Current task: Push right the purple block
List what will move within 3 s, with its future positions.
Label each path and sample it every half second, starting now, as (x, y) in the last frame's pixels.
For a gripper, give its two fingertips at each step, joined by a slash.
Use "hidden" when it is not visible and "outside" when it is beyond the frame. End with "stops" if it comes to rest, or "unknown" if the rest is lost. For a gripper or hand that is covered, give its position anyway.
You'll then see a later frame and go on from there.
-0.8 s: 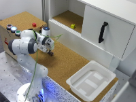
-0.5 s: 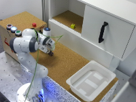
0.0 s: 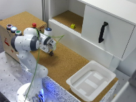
purple block: (52, 54) (52, 54) (53, 55) (54, 56) (56, 58) (58, 59) (61, 60)
gripper: (49, 50)/(47, 48) (49, 50)/(49, 49) (51, 51)/(51, 51) (52, 52)/(52, 52) (54, 54)/(54, 54) (57, 55)/(57, 55) (59, 57)/(59, 57)

